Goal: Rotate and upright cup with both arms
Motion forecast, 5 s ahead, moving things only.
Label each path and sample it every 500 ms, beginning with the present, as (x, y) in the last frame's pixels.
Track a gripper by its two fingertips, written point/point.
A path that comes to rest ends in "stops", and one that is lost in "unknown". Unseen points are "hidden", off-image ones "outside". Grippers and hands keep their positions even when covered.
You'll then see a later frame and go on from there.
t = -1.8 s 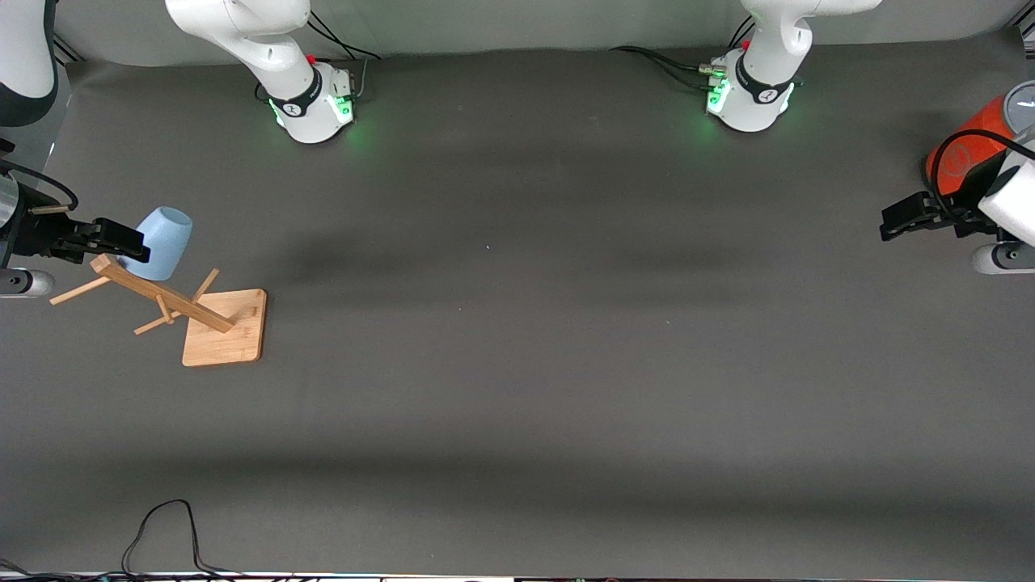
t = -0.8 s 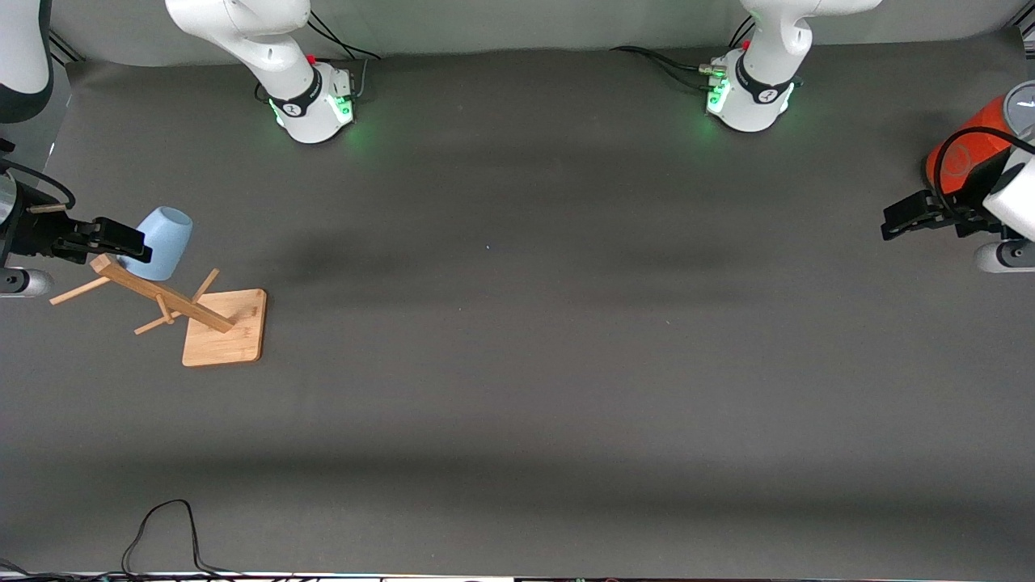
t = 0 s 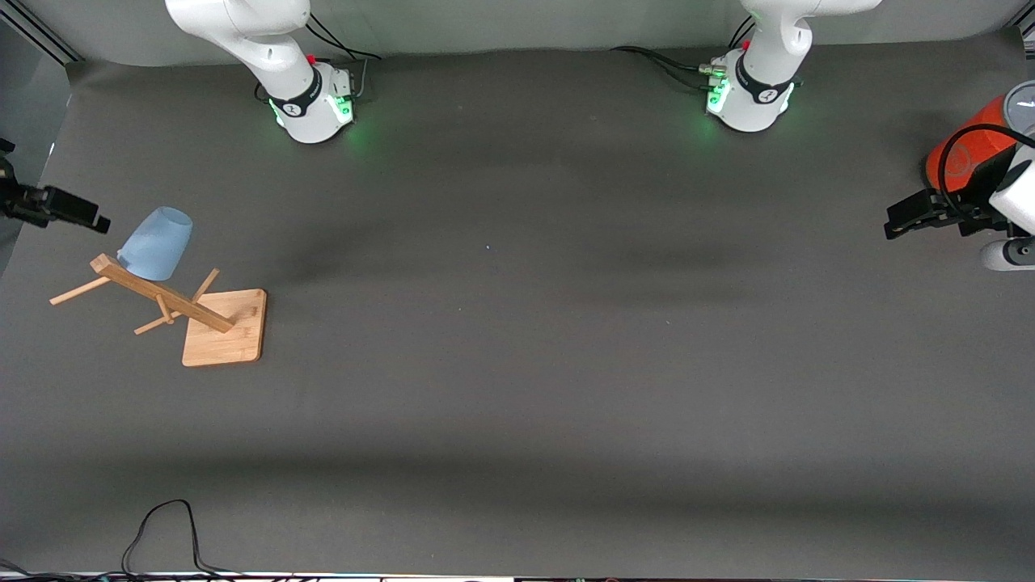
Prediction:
light blue cup: (157, 243) (157, 243) (157, 243) (157, 243) (160, 244) (160, 244) (155, 238) (158, 221) (203, 184) (304, 150) (403, 153)
robot's right gripper: (52, 221)/(106, 227) (74, 192)/(119, 209) (85, 195)/(116, 228) (119, 228)/(148, 260) (140, 237)/(168, 267) (149, 238)/(176, 267) (151, 240)/(176, 266) (142, 216)/(167, 242) (183, 181)/(208, 209) (272, 141)/(295, 174) (415, 138)/(430, 175)

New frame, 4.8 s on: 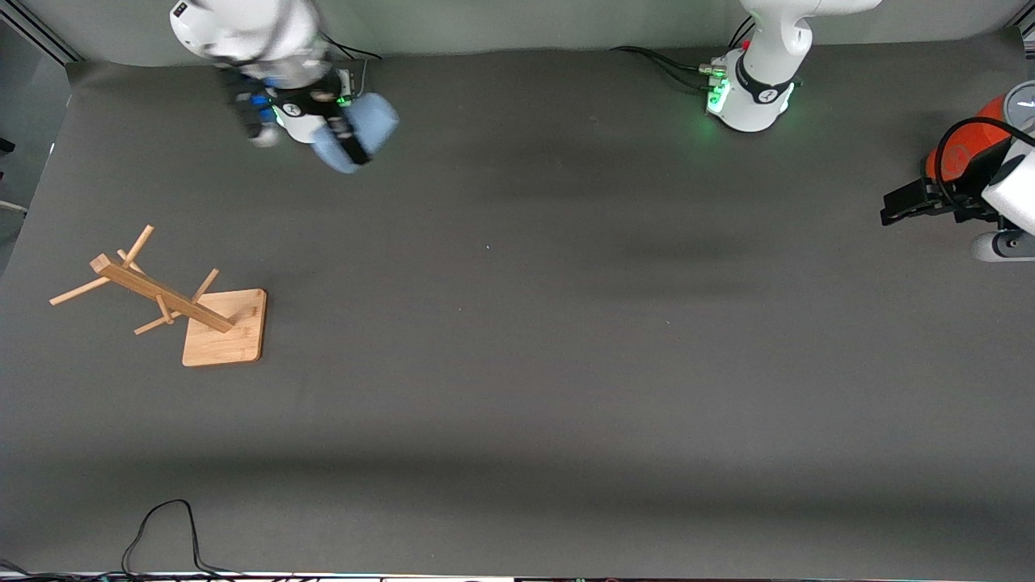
light blue cup: (356, 133) (453, 175) (551, 217) (564, 245) (566, 251) (566, 258) (566, 266) (566, 275) (567, 287) (568, 298) (570, 304)
robot's left gripper: (886, 219)/(954, 217) (886, 219)/(954, 217) (884, 220)/(952, 218) (880, 222)/(947, 221) (879, 222)/(947, 221) (879, 223)/(947, 221) (877, 224)/(945, 223) (849, 239)/(915, 237) (761, 253)/(826, 244) (655, 261)/(714, 246) (571, 264)/(616, 245)
robot's right gripper: (345, 126)/(365, 161) (477, 169)/(486, 207) (541, 203)/(543, 238) (555, 233)/(554, 265) (556, 242)/(555, 273) (557, 240)/(555, 277) (554, 232)/(553, 272) (510, 195)/(515, 243) (381, 187)/(405, 241) (209, 198)/(249, 243) (105, 236)/(152, 261)

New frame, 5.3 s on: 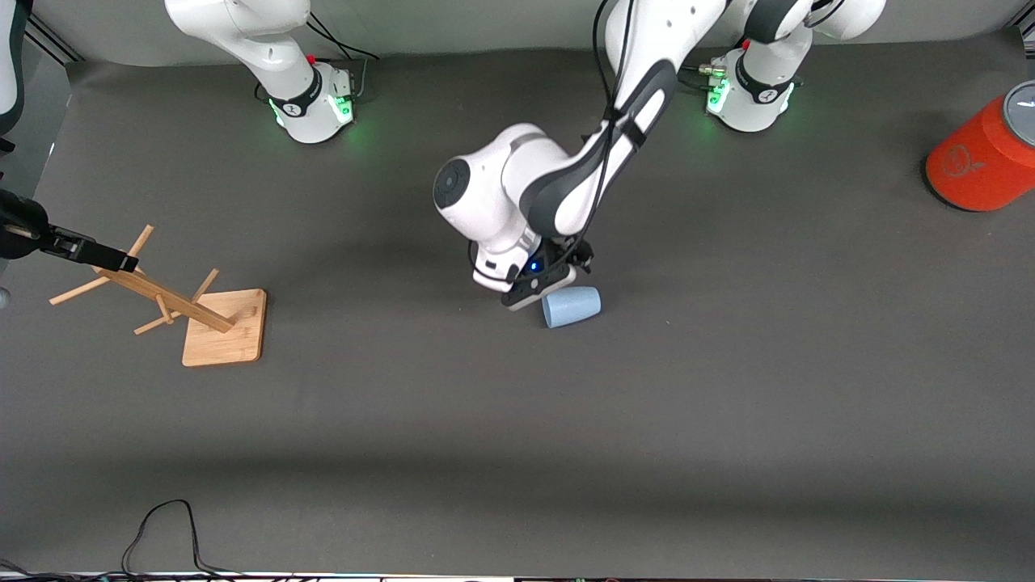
light blue cup: (571, 306) (571, 306) (582, 310) (601, 317) (620, 323) (613, 314) (585, 292) (558, 272) (543, 266) stops
robot's left gripper: (546, 291)/(586, 270) (546, 309)/(583, 289) (555, 308)/(575, 297) (577, 312)/(582, 309) (622, 334)/(625, 333) (682, 309)/(685, 307) (634, 271)/(636, 269) (569, 259)/(570, 257) (552, 255)/(555, 253) (548, 262)/(580, 244) (591, 253)/(640, 240)

